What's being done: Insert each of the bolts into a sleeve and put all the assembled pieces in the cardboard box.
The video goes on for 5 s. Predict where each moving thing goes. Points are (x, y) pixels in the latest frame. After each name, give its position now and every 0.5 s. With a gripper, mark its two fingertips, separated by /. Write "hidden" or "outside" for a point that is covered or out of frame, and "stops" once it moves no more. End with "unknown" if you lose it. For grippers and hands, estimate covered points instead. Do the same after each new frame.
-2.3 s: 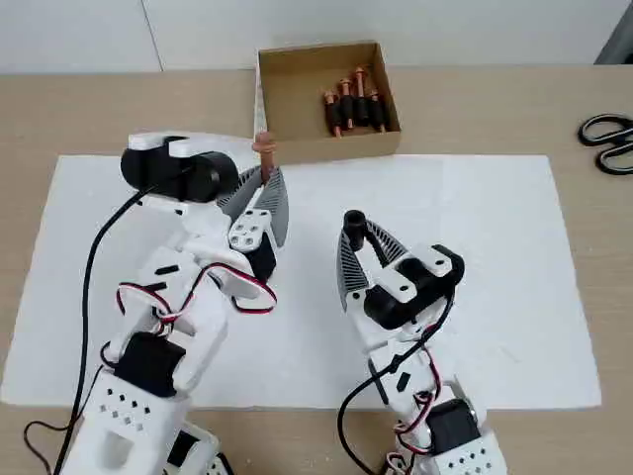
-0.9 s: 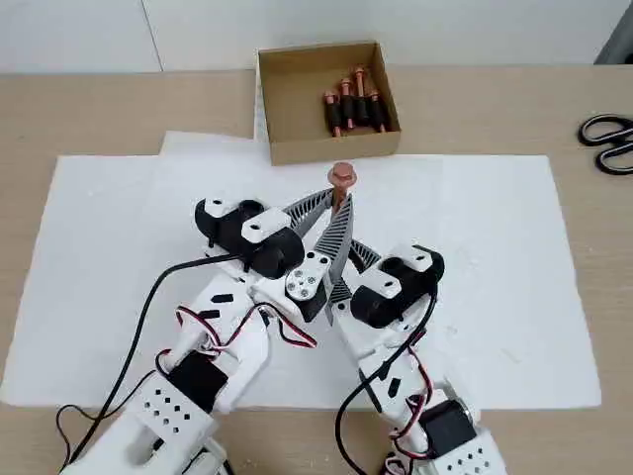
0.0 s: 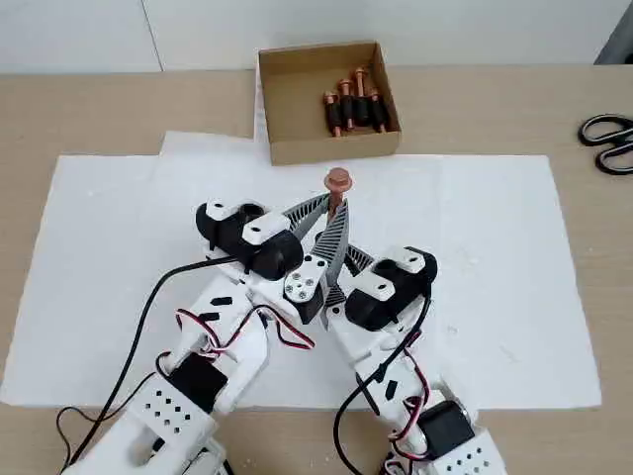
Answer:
copper-coloured bolt: (335, 197) (331, 194) (327, 192) (323, 190) (323, 189) (324, 190) (326, 193) (323, 203) (321, 220) (319, 224) (325, 243)
left gripper: (329, 194)/(346, 199) (325, 192)/(342, 197) (320, 190)/(337, 195) (316, 189)/(333, 193) (316, 188)/(334, 192) (317, 190)/(335, 194) (319, 194)/(335, 198) (318, 204)/(334, 208) (315, 222)/(332, 225) (313, 225)/(329, 227) (302, 215)/(343, 224)

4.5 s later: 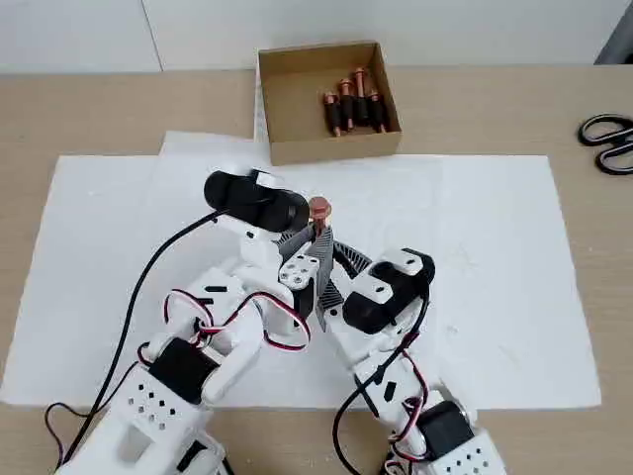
copper-coloured bolt: (319, 224) (325, 243) (337, 246) (367, 212) (390, 80) hidden hidden hidden (296, 112) (305, 111) (315, 110)
black cylindrical sleeve: hidden hidden (338, 247) (367, 213) (390, 80) hidden hidden hidden (295, 107) (304, 106) (315, 105)
left gripper: (313, 225)/(329, 227) (302, 215)/(343, 224) (126, 199)/(178, 195) (33, 277)/(80, 275) (80, 269)/(125, 265) (84, 268)/(129, 265) (85, 270)/(130, 267) (86, 270)/(131, 267) (85, 261)/(133, 257) (105, 253)/(158, 255) (102, 261)/(167, 262)
right gripper: (315, 253)/(333, 240) (317, 252)/(337, 240) (325, 247)/(347, 236) (354, 209)/(378, 199) (359, 68)/(392, 58) (312, 53)/(333, 47) (308, 79)/(330, 73) (306, 91)/(330, 84) (311, 44)/(346, 35) (379, 13)/(441, 6) (490, 120)/(568, 113)

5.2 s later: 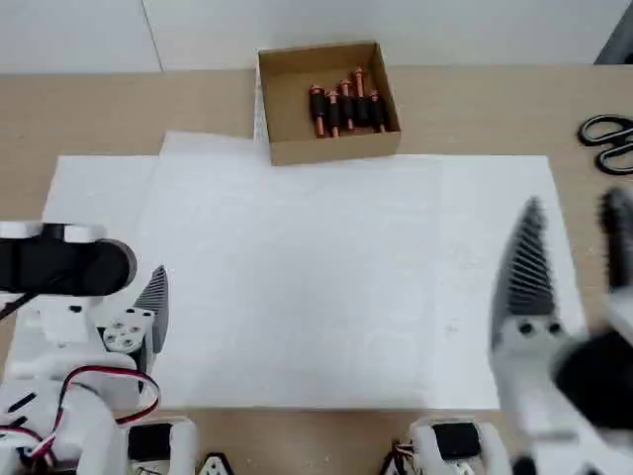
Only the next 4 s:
left gripper: (91, 269)/(162, 265) (113, 242)/(172, 238) (137, 261)/(188, 259) (155, 288)/(201, 287) (158, 295)/(204, 294) stops
right gripper: (534, 197)/(613, 188) (439, 179)/(487, 172) (417, 226)/(458, 220) (402, 275)/(449, 270) (403, 290)/(454, 287) stops

